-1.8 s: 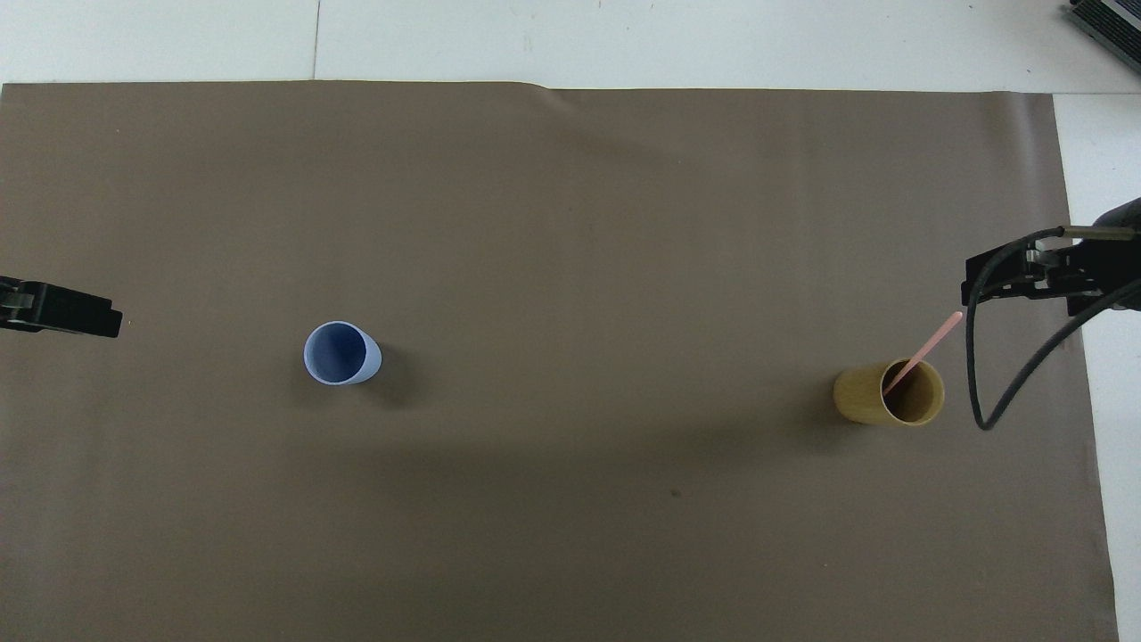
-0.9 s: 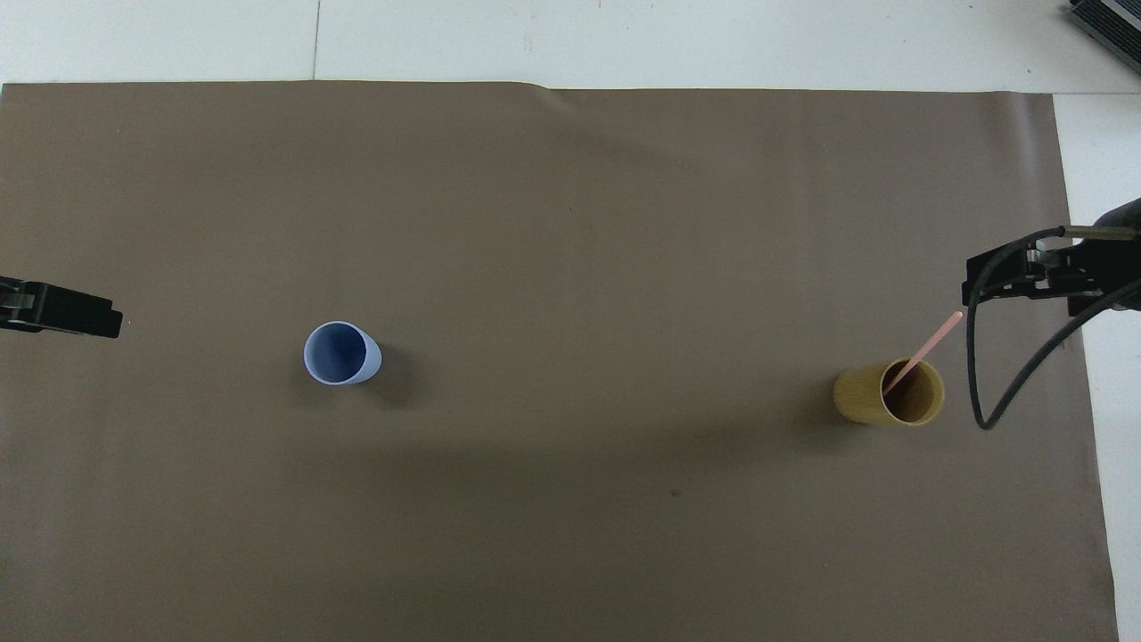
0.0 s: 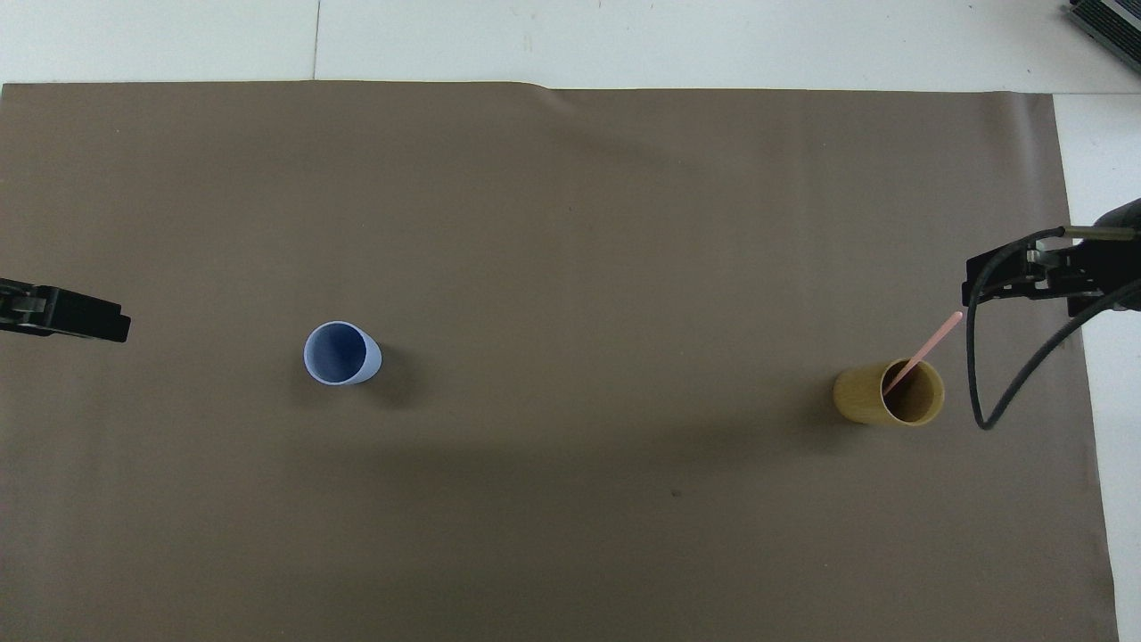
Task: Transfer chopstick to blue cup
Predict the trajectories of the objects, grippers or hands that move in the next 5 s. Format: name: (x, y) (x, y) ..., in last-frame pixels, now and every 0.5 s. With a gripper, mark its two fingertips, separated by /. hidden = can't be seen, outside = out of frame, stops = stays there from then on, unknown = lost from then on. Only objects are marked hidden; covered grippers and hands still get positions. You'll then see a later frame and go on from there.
blue cup: (342, 353) (342, 353) (342, 353) (342, 353) (343, 354) (373, 350) (462, 352) (545, 374) (565, 383) stops
pink chopstick: (918, 358) (918, 358) (918, 358) (918, 358) (918, 359) (921, 369) (935, 378) (971, 375) (968, 384) (890, 373) (828, 358)
mustard yellow cup: (890, 392) (890, 392) (890, 392) (890, 392) (890, 392) (890, 401) (891, 417) stops
robot's left gripper: (132, 333)/(30, 322) (180, 334)/(88, 325) (266, 334)/(186, 334) (326, 338)/(257, 342) (337, 352)/(292, 354) (328, 349)/(324, 349) (444, 347)/(441, 347) (516, 369)/(513, 369) (538, 376)/(534, 376) (542, 381)/(537, 380) (553, 370)/(506, 368)
robot's right gripper: (1070, 304)/(970, 295) (1064, 298)/(965, 289) (1047, 280)/(954, 271) (1005, 288)/(924, 280) (980, 307)/(910, 302) (950, 316)/(940, 315) (979, 324)/(971, 323) (1024, 320)/(1016, 318) (1078, 336)/(1070, 332) (966, 336)/(960, 329) (891, 317)/(886, 310)

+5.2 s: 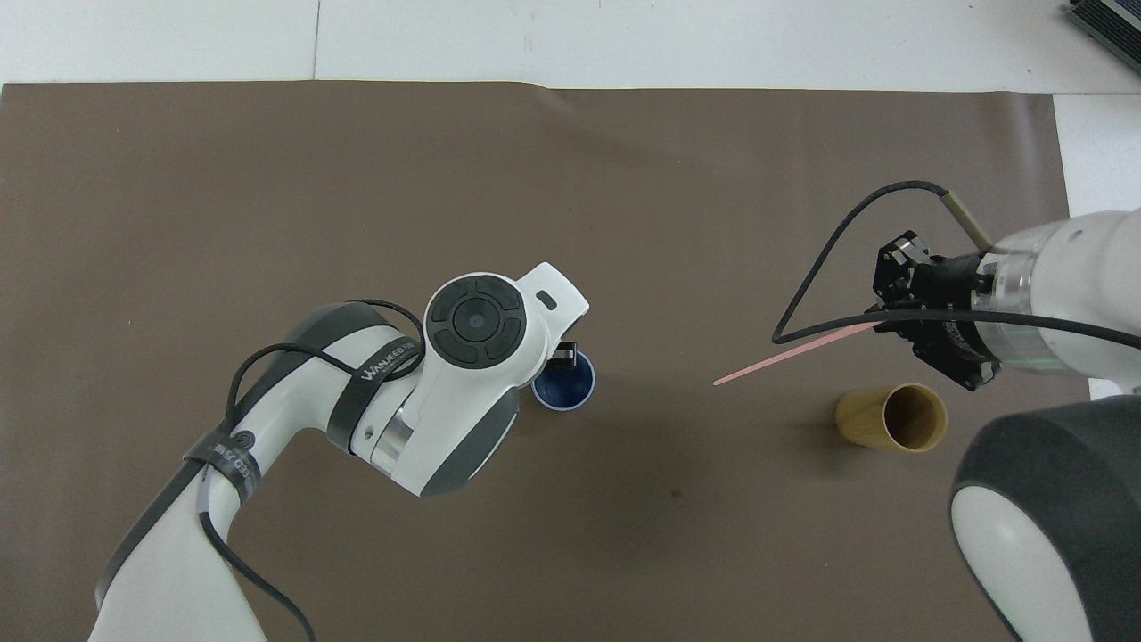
pink chopstick: (802, 351) (717, 354) (640, 380) (605, 390) (596, 389) (599, 379) (592, 367) stops
robot's left gripper: (532, 340)/(463, 342) (372, 299)/(292, 300) (237, 302)/(156, 293) (179, 299)/(94, 287) (130, 295)/(31, 280) (114, 300)/(9, 288) (108, 306)/(1, 294) (113, 309)/(9, 300) (116, 316)/(12, 309) stops
robot's right gripper: (868, 319)/(863, 312) (753, 330)/(749, 324) (677, 364)/(672, 358) (645, 367)/(640, 362) (654, 356)/(649, 351) (659, 351)/(645, 338) (679, 361)/(641, 326) (826, 355)/(746, 316) (954, 324)/(860, 314) (1036, 314)/(933, 313) (1029, 301)/(929, 299)

